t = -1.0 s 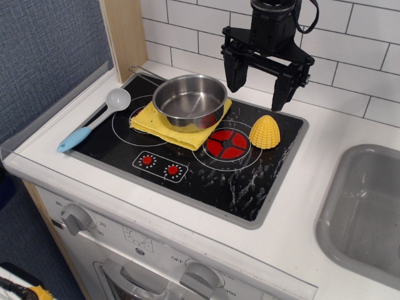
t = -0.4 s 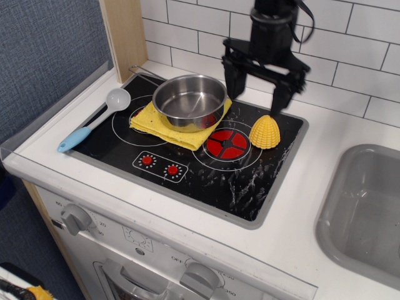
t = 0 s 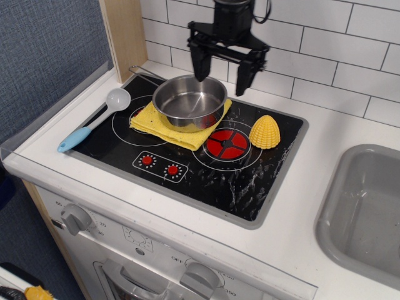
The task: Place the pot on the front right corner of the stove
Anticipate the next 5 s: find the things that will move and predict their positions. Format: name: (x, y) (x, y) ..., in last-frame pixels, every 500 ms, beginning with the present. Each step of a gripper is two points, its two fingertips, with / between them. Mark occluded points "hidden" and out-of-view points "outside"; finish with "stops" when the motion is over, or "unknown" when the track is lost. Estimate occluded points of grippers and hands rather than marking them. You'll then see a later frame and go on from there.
small steel pot: (189, 103) (189, 103) (188, 103) (194, 99) (209, 122) (229, 190) (231, 195) (227, 185) (231, 186) stops
black robot gripper: (200, 81)/(239, 96) (204, 103)/(234, 115) (211, 111)/(224, 118) (220, 105)/(231, 112) (240, 130)/(252, 137) (265, 205)/(279, 212) (266, 209)/(280, 216) (261, 195)/(274, 201) (260, 187)/(286, 194) (252, 159)/(302, 178) (254, 151)/(304, 173)

